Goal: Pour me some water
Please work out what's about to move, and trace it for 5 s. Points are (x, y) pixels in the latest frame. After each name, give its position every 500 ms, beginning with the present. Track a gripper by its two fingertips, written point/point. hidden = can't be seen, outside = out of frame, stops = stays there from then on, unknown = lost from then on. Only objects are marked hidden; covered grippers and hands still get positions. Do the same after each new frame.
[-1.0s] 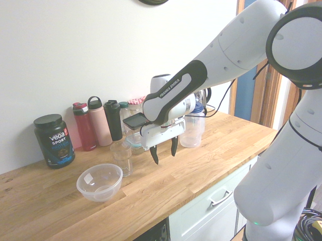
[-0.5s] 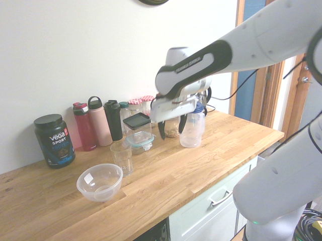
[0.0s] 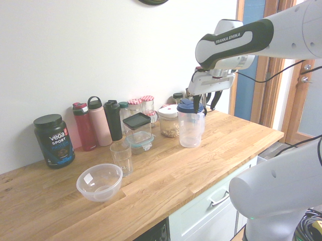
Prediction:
clear pitcher with blue lid: (191, 124) (191, 124) (190, 123) (190, 121) (191, 115) (193, 109) (184, 113) (169, 122) (155, 132) (150, 131) (149, 117)
robot gripper: (196, 113)/(211, 110) (194, 121)/(208, 117) (193, 122)/(205, 118) (193, 120)/(203, 117) (198, 113)/(205, 110) (203, 105)/(207, 104) (193, 107)/(196, 106) (176, 113)/(179, 112) (159, 120)/(162, 118) (151, 119)/(153, 117) (154, 105)/(156, 103)

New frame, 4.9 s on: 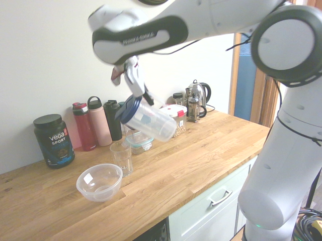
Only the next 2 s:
clear pitcher with blue lid: (146, 118) (167, 109) (183, 111) (192, 116) (195, 121)
robot gripper: (151, 105)/(153, 103) (176, 99)/(179, 97) (193, 106)/(195, 105) (201, 114)/(205, 112) (205, 121)/(210, 118)

